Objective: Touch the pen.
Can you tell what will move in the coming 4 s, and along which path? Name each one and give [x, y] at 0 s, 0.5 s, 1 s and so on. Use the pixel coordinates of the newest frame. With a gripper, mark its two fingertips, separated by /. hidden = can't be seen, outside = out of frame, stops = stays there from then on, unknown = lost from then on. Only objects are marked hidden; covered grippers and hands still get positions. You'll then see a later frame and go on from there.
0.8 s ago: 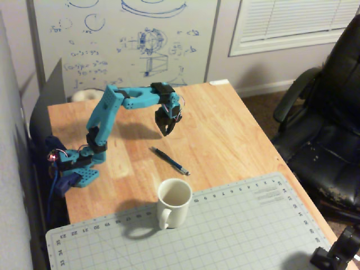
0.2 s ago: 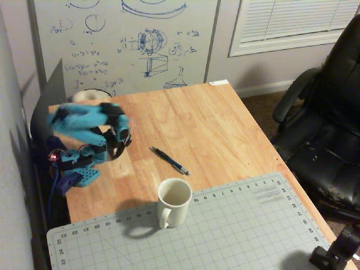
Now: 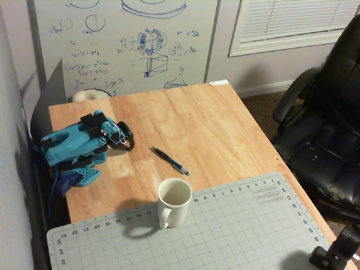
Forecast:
robot gripper: [129, 151]/[132, 149] [128, 152]/[130, 150] [145, 135]/[148, 133] [163, 142]/[166, 140] [168, 147]/[172, 145] [165, 150]/[169, 148] [163, 153]/[166, 151] stops

